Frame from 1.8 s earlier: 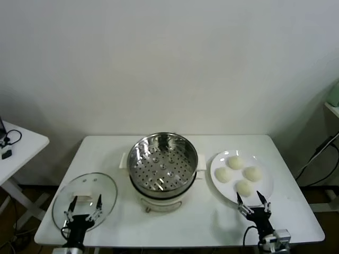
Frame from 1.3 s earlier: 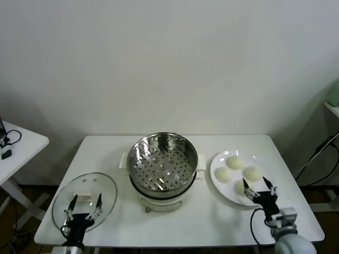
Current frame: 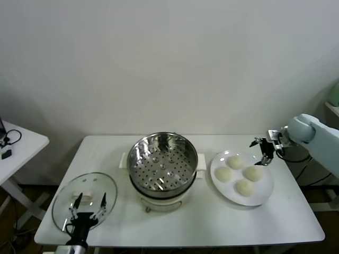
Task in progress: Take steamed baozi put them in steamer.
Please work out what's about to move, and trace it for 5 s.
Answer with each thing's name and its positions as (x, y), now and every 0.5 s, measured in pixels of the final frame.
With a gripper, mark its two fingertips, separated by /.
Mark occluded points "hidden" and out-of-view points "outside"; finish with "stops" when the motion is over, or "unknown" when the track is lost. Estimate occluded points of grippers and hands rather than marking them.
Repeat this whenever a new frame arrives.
white steamed bun: (236, 162) (236, 162) (236, 162) (236, 162) (236, 156) (230, 144) (203, 126) (177, 139) (171, 144) (165, 149) (166, 149)
robot's left gripper: (82, 194)/(105, 193) (82, 195)/(104, 195) (82, 196)/(104, 196) (81, 195)/(104, 195) (79, 194)/(102, 194) (76, 197)/(100, 196) stops
robot's right gripper: (250, 147)/(256, 165) (241, 152)/(247, 167) (236, 155)/(242, 170) (234, 156)/(239, 170) (236, 154)/(240, 165) (224, 128)/(230, 139) (185, 123)/(196, 131) (167, 143)/(180, 147) (158, 144)/(172, 149) (157, 141)/(175, 147) (183, 126)/(201, 136)

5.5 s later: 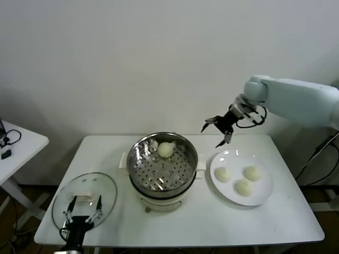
white steamed bun: (223, 175) (223, 175) (223, 173) (224, 170) (225, 167) (221, 152) (182, 132) (151, 155) (146, 162) (144, 166) (144, 166)
robot's right gripper: (208, 136)/(219, 153) (223, 155)/(229, 172) (222, 164)/(226, 180) (223, 167)/(226, 183) (223, 168)/(226, 178) (216, 139)/(219, 150) (170, 131)/(173, 143) (147, 152)/(151, 163) (143, 157)/(146, 168) (148, 149)/(154, 167) (205, 142)/(214, 160)

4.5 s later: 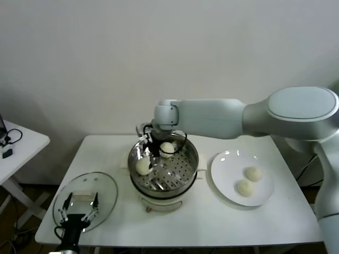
robot's left gripper: (72, 193)/(97, 192) (71, 194)/(97, 193) (71, 195)/(97, 194) (69, 199)/(96, 198) (70, 200)/(96, 199) (69, 200)/(96, 200) stops
robot's right gripper: (148, 149)/(154, 167) (205, 142)/(214, 160) (242, 159)/(251, 178) (244, 174)/(253, 193) (243, 177)/(251, 196) (243, 178)/(250, 195) (242, 180)/(248, 195) (246, 177)/(253, 195) (245, 176)/(252, 195) (243, 180)/(250, 196) (243, 181)/(249, 192)

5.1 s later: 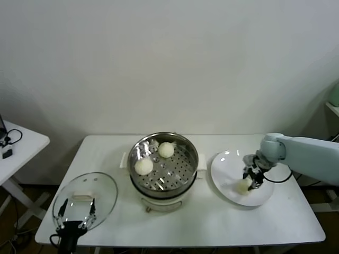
white steamed bun: (245, 185) (238, 156) (205, 161) (176, 169) (163, 182) stops
robot's right gripper: (244, 179)/(250, 190) (234, 148)/(242, 159) (189, 139)/(201, 147) (169, 169)/(182, 172) (156, 182)/(170, 184) (155, 171)/(177, 175) (198, 149)/(215, 163) (238, 153)/(248, 170) (249, 160)/(259, 177) (252, 167)/(262, 183) (254, 168)/(260, 179)

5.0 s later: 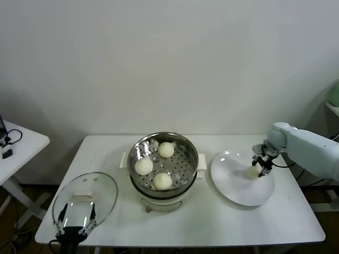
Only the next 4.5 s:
white steamed bun: (255, 172) (238, 144) (202, 135) (183, 152) (181, 158) (180, 163) stops
robot's left gripper: (67, 204)/(94, 203) (68, 201)/(95, 201) (70, 199)/(97, 199) (69, 199)/(95, 199) (69, 199)/(96, 199) (68, 197)/(94, 197) (69, 194)/(96, 194) (74, 190)/(100, 191) (73, 189)/(100, 189) (74, 187)/(101, 187)
robot's right gripper: (254, 168)/(260, 179) (241, 143)/(247, 153) (204, 131)/(209, 143) (183, 146)/(189, 159) (180, 157)/(186, 169) (178, 152)/(187, 170) (183, 125)/(184, 145) (206, 109)/(195, 127) (232, 120)/(213, 131) (257, 175)/(236, 178)

